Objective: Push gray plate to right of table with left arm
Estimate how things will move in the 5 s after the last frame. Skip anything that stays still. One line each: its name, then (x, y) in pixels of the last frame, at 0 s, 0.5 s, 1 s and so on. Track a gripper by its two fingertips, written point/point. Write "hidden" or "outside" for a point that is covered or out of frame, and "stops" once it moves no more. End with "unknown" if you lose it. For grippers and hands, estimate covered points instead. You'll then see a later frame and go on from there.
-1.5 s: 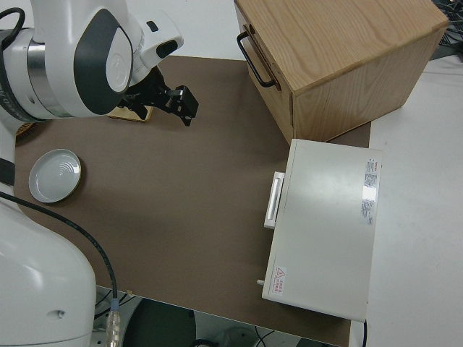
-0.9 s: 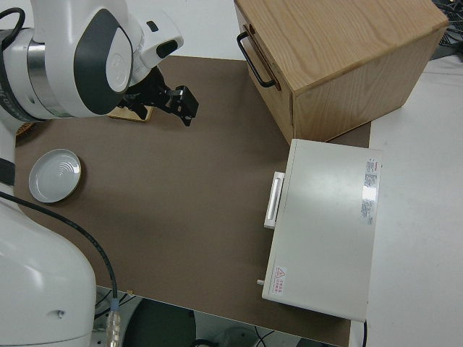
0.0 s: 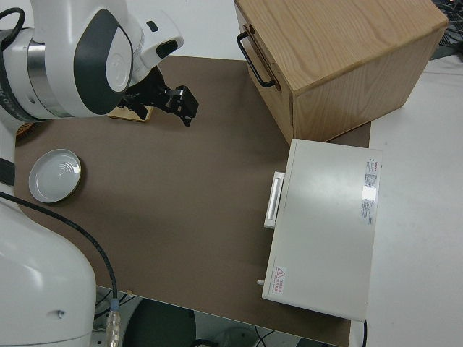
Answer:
gray plate: (55, 176) (55, 176) (55, 176) (55, 176) (55, 176) (55, 176) (55, 176) (56, 176) (59, 176) (63, 178) (67, 179)
left gripper: outside outside outside outside (33, 173)/(13, 180) (33, 175)/(17, 180) (34, 177)/(24, 180) (35, 179)/(31, 180) (38, 180)/(35, 181) (41, 181)/(38, 181) (45, 182)/(42, 182)

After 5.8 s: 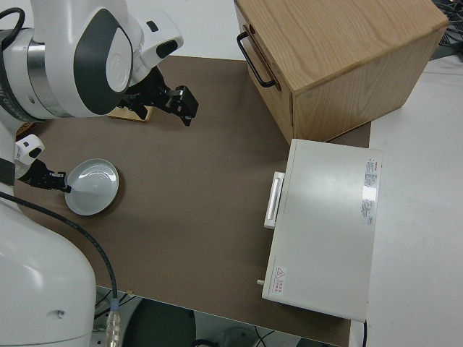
gray plate: (92, 187) (103, 190) (114, 192) (125, 194) (141, 194) (154, 193) (158, 193) stops
left gripper: (70, 190)/(67, 191) (81, 192)/(78, 193) (91, 194)/(88, 194) (103, 196)/(100, 196) (118, 196)/(115, 196) (131, 196)/(127, 196) (138, 196)/(131, 198) (141, 194)/(129, 197) (128, 186)/(111, 191) (110, 177)/(88, 183) (67, 160)/(46, 166)

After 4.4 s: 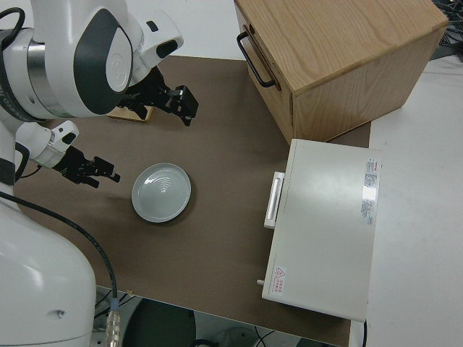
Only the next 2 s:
left gripper: (119, 180)/(97, 186) (76, 164)/(54, 170) (33, 147)/(12, 153) outside outside

